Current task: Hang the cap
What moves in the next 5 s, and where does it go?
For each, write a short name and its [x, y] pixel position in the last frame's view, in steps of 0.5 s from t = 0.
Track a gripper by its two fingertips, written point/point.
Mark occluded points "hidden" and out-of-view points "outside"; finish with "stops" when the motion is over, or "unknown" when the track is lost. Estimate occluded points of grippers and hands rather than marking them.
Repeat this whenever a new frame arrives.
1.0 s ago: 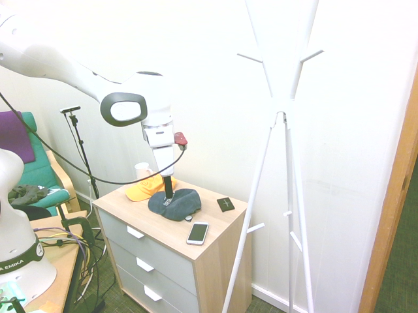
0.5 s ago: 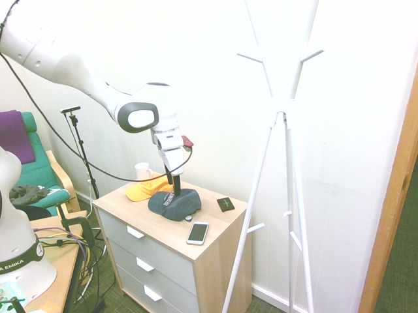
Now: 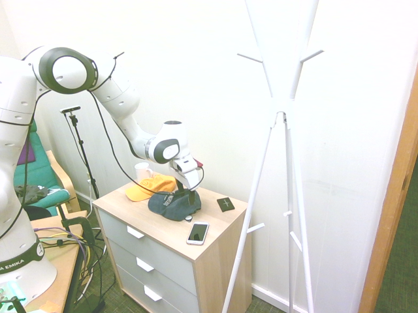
dark blue cap: [175, 204] [175, 204] [175, 204] [174, 204] [177, 198] [182, 187] [211, 144] [227, 69] [232, 56] [240, 83] [240, 87]
gripper: [190, 203]/[182, 195] [187, 202]/[178, 196] [186, 204]/[177, 198] [183, 205]/[178, 202] [180, 203]/[179, 202] [178, 175]/[178, 175] [202, 122]/[202, 122] [214, 40]/[214, 40] [221, 15]/[221, 15] [230, 59]/[230, 59] [227, 64]/[226, 69]

